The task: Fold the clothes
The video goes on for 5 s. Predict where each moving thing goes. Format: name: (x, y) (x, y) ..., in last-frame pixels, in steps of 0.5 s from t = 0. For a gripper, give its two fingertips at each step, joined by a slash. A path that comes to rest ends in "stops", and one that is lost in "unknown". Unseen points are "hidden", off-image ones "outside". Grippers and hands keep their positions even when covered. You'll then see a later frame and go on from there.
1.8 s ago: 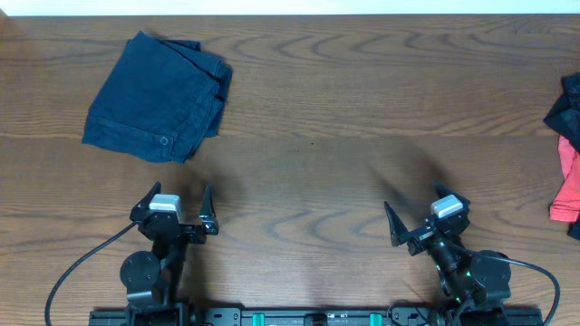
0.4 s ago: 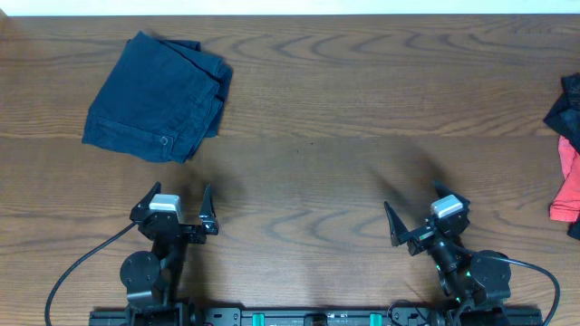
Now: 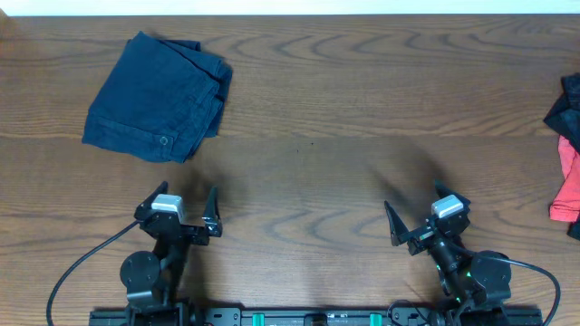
black patterned jersey: (573, 98) (573, 98) (573, 98) hidden (573, 98) (573, 98) (573, 98) (568, 96) (521, 108) (442, 134) (413, 139)
robot's left gripper: (165, 182)/(210, 183) (193, 186)/(232, 192) (185, 165)/(224, 157) (189, 159)/(227, 151) (191, 169)/(229, 162) (214, 172)/(255, 175) (226, 169)/(268, 177) (226, 170)/(268, 177) (201, 179)/(248, 188) (166, 185)/(219, 192) (186, 182)/(235, 188)
robot's right gripper: (386, 201)/(431, 181) (383, 201)/(425, 176) (398, 151)/(445, 142) (427, 101)/(468, 114) (559, 74)/outside outside outside outside (439, 55)/(439, 55) (289, 126)/(299, 124) (364, 87)/(393, 91)

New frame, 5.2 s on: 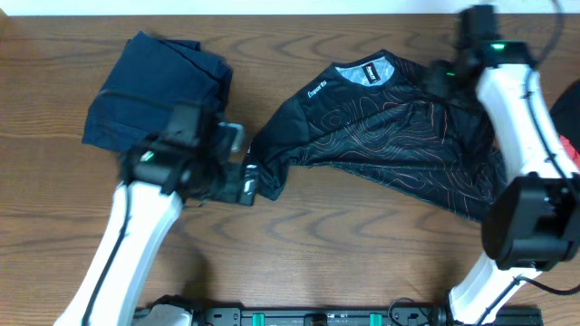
black patterned jersey: (408, 138) (408, 138) (393, 145) (371, 156) (370, 157) (370, 157) (370, 157) (370, 156) (374, 155) (385, 154) (382, 156)
robot's left gripper: (213, 174)/(258, 181) (243, 178)/(272, 185) (233, 192)/(234, 192) (204, 212)/(205, 212) (215, 212)/(216, 212) (217, 205)/(232, 206) (218, 189)/(240, 190) (225, 189)/(248, 189) (225, 188)/(248, 188) (229, 179)/(252, 179) (265, 128)/(296, 131)
robot's right gripper: (429, 91)/(458, 103) (477, 120)/(502, 136) (476, 118)/(504, 136) (450, 117)/(475, 134) (421, 110)/(439, 118) (386, 91)/(414, 93) (370, 92)/(398, 91) (366, 94)/(390, 90) (389, 93)/(389, 93) (412, 73)/(412, 73) (412, 89)/(412, 89)

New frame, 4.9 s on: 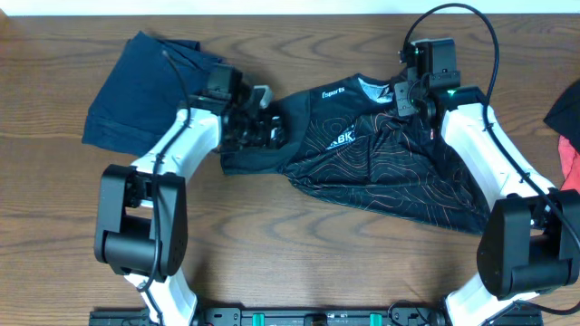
black patterned jersey: (382, 156) (382, 156) (379, 161) (376, 168) (376, 168) (376, 168) (375, 168) (366, 169) stops
robot's left gripper: (259, 135)/(289, 136) (255, 132)/(280, 135) (260, 184)/(261, 185) (249, 200)/(249, 200) (262, 134)/(295, 143) (280, 128)/(307, 139) (293, 145)/(293, 145) (255, 159)/(256, 160) (249, 162)/(249, 163) stops
robot's right gripper: (412, 89)/(412, 89) (412, 95)/(412, 95) (424, 94)/(425, 94) (431, 92)/(438, 91) (419, 102)/(441, 100) (419, 106)/(441, 105) (419, 105)/(441, 104) (417, 98)/(445, 98) (371, 123)/(395, 120) (371, 133)/(391, 129) (377, 147)/(396, 133)

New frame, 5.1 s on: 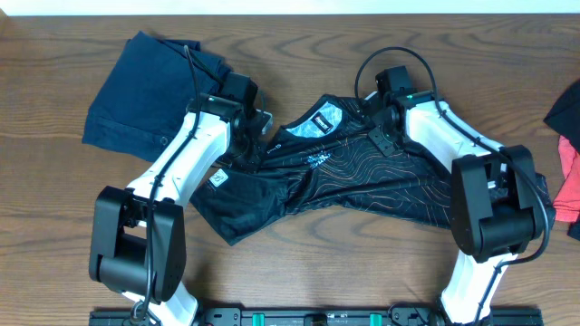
black patterned jersey: (364, 169) (364, 169) (366, 168) (365, 169) (364, 169) (364, 169) (366, 169) (382, 155) (381, 168) (450, 202) (494, 184)
robot's left gripper: (248, 163)/(249, 163) (248, 163)/(249, 163) (248, 163)/(249, 163) (248, 163)/(249, 163) (248, 162)/(249, 163) (248, 162)/(249, 163) (247, 153)/(248, 153) (222, 105)/(223, 106) (118, 176)/(120, 177) (178, 97)/(180, 98) (269, 108)/(278, 115)
robot's right gripper: (380, 145)/(397, 133) (398, 128)/(401, 126) (405, 106)/(405, 106) (393, 116)/(407, 109) (381, 126)/(401, 115) (397, 120)/(397, 120) (417, 90)/(417, 90) (527, 52)/(527, 52) outside outside outside

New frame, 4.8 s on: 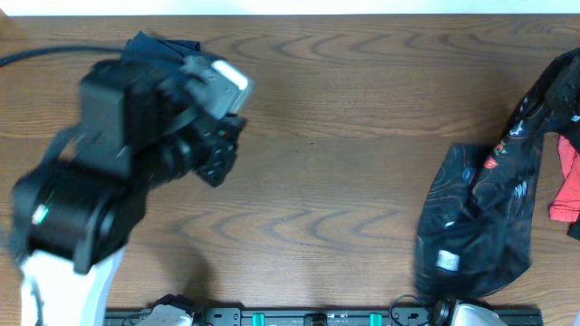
black patterned jersey: (494, 188) (494, 177) (497, 190) (495, 193) (494, 195) (497, 193) (497, 185) (499, 168) (499, 145) (497, 140) (490, 139)
robot's left gripper: (237, 100)/(244, 105) (315, 123)/(323, 131) (389, 165)/(395, 179) (423, 206)/(429, 219) (434, 206)/(440, 221) (437, 199)/(444, 215) (431, 202)/(438, 218) (442, 195)/(450, 213) (441, 194)/(450, 213) (466, 195)/(476, 215) (471, 168)/(488, 188)
robot's right gripper: (578, 53)/(578, 53) outside outside outside outside outside outside outside outside outside outside

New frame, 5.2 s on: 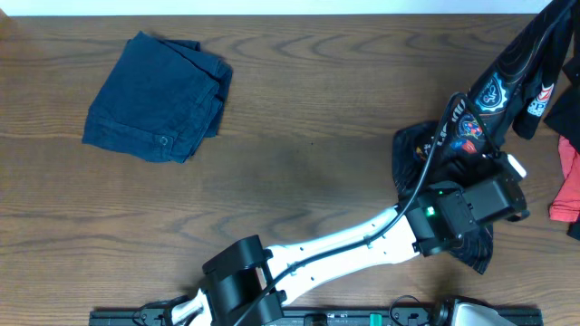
black patterned jersey: (485, 138) (485, 140) (484, 143) (480, 134) (469, 128) (469, 127) (471, 133) (439, 133) (393, 130) (417, 156) (494, 174)
robot's left gripper: (461, 157)/(481, 176) (396, 140)/(397, 140) (390, 122)/(400, 129) (432, 151)/(449, 164) (445, 158)/(465, 172) (407, 127)/(409, 128) (373, 125)/(373, 125) (286, 97)/(287, 98) (215, 72)/(217, 73) (169, 73)/(172, 73) (233, 100)/(276, 122)
robot's right gripper: outside outside outside outside outside outside outside outside (538, 74)/(538, 74) outside outside

